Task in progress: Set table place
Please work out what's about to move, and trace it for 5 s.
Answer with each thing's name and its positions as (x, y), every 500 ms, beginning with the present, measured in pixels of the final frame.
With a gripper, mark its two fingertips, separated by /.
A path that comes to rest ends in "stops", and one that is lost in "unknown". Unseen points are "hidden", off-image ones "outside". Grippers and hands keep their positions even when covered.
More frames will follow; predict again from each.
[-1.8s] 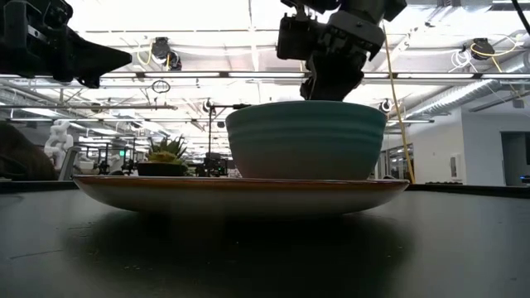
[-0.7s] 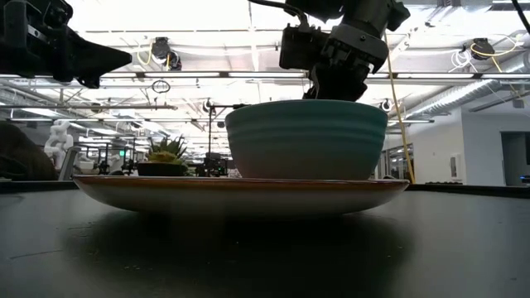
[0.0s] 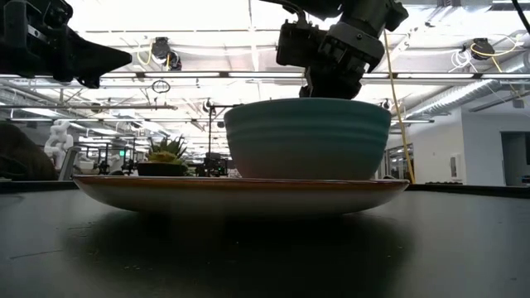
teal ribbed bowl: (307, 143) (309, 142) (293, 131) (277, 120) (271, 140) (256, 139) (259, 131) (259, 133) (260, 134) (258, 138) (258, 138)
right gripper: (319, 141)/(317, 144) (312, 144)/(311, 147) (300, 136)/(298, 139) (287, 129)/(286, 132) (283, 136)/(281, 140) (275, 135)/(273, 138) (275, 137)/(273, 140) (275, 137)/(273, 140) (273, 128)/(272, 135) (271, 123)/(272, 134) (269, 108)/(270, 123)

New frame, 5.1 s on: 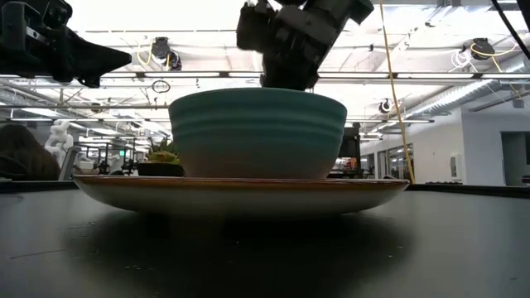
right gripper: (268, 105)/(270, 120) (278, 68)/(280, 51) (300, 54)/(303, 39) (326, 46)/(328, 41) (348, 39)/(351, 43) (359, 40)/(361, 44) (389, 45)/(391, 49) (448, 58)/(449, 60) (507, 70)/(507, 70) (520, 73)/(525, 72) (503, 71)/(516, 69)

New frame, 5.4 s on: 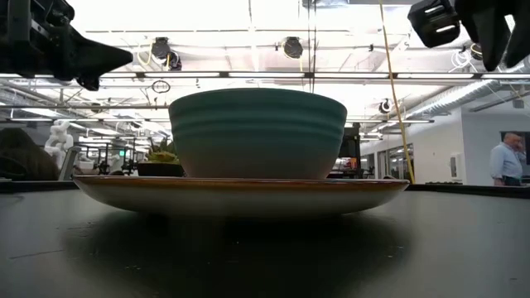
spoon with teal handle: hidden hidden hidden hidden hidden hidden hidden hidden hidden (476, 43) (429, 40)
right gripper: (489, 70)/(509, 66) (518, 97)/(524, 92) outside outside outside outside outside outside outside (460, 48)/(479, 51) (415, 45)/(432, 47)

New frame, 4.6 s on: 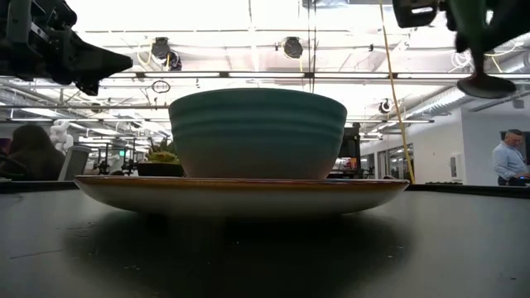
spoon with teal handle: (476, 43) (417, 40) (392, 17) (393, 17) (388, 20) (382, 30) (371, 29) (341, 27) (312, 26) (285, 31) (261, 50)
right gripper: (460, 48)/(479, 51) (404, 45)/(421, 46) (373, 10)/(388, 3) (378, 9)/(389, 6) (375, 6)/(377, 9) (369, 14)/(364, 20) (357, 11)/(352, 17) (327, 7)/(322, 12) (296, 3)/(292, 7) (272, 10)/(267, 16) (252, 36)/(248, 46)

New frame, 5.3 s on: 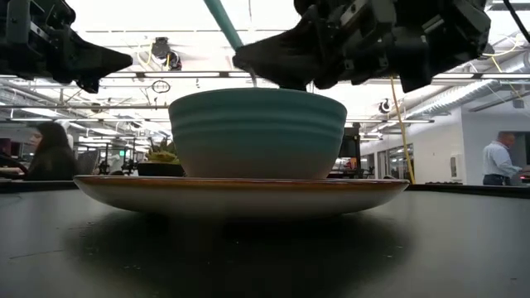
teal ribbed bowl: (258, 138) (258, 138) (258, 138) (259, 139) (266, 140) stops
spoon with teal handle: (244, 64) (234, 72) (228, 77) (225, 86) (221, 100) (216, 105) (204, 113) stops
right gripper: (237, 53)/(234, 62) (231, 70)/(229, 79) (224, 76)/(222, 84) (223, 90)/(223, 98) (231, 111)/(233, 119) (226, 114)/(231, 122) (224, 115)/(232, 124) (220, 114)/(229, 123) (212, 99)/(215, 109) (208, 78)/(207, 89) (210, 56)/(210, 67)

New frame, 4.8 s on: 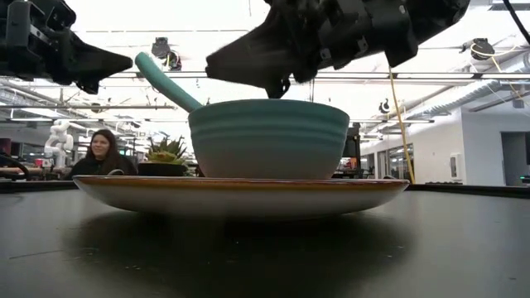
left gripper: (132, 61)/(132, 65) (132, 64)/(132, 66) (133, 57)/(133, 60) (133, 60)/(133, 64) (133, 57)/(133, 60) (133, 54)/(133, 57) stops
right gripper: (207, 60)/(207, 73) (215, 50)/(214, 59) (281, 1)/(283, 1) (317, 11)/(315, 17) (317, 11)/(314, 18) (318, 11)/(314, 19) (318, 12)/(314, 20) (331, 19)/(328, 25) (348, 21)/(348, 25) (362, 32)/(362, 35) (376, 34)/(376, 38)

